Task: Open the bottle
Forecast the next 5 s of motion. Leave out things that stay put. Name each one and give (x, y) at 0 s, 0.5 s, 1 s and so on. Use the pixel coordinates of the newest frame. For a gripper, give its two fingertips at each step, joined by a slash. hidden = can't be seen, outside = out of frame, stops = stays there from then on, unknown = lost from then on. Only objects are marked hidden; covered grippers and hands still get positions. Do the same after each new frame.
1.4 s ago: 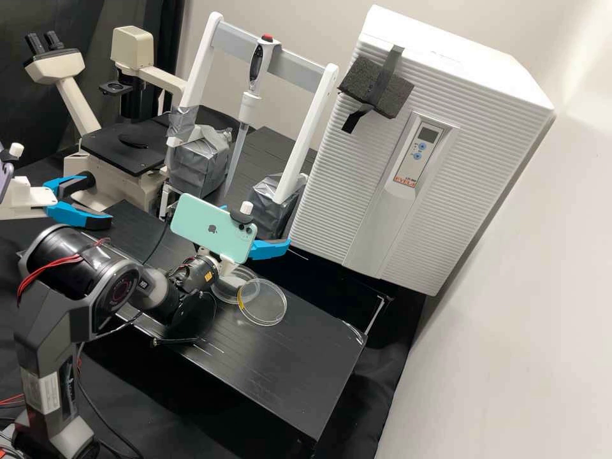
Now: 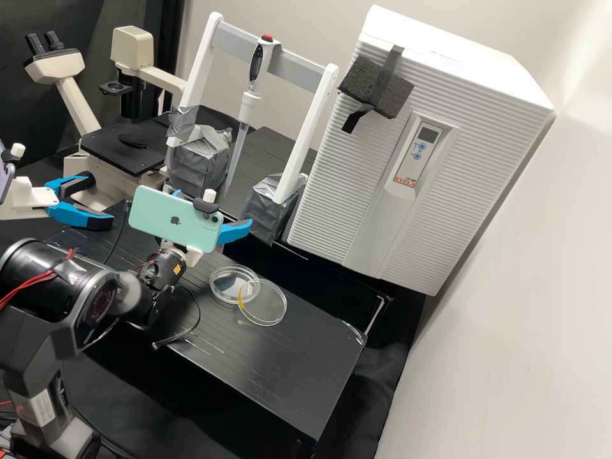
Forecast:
robot's left gripper: (102, 218)/(76, 181) (102, 218)/(77, 180) (102, 218)/(77, 180) (102, 216)/(76, 179) (102, 216)/(75, 179) (102, 216)/(76, 179) (103, 214)/(77, 177) (103, 214)/(76, 177) (103, 212)/(75, 176) (105, 209)/(77, 173) (108, 205)/(80, 169)
robot's right gripper: (253, 223)/(175, 190) (241, 230)/(163, 200) (217, 216)/(196, 208) (217, 214)/(196, 206) (217, 216)/(196, 209) (227, 221)/(206, 212) (227, 221)/(206, 212) (223, 218)/(202, 209) (223, 215)/(203, 207) (217, 204)/(195, 196) (190, 219)/(166, 213)

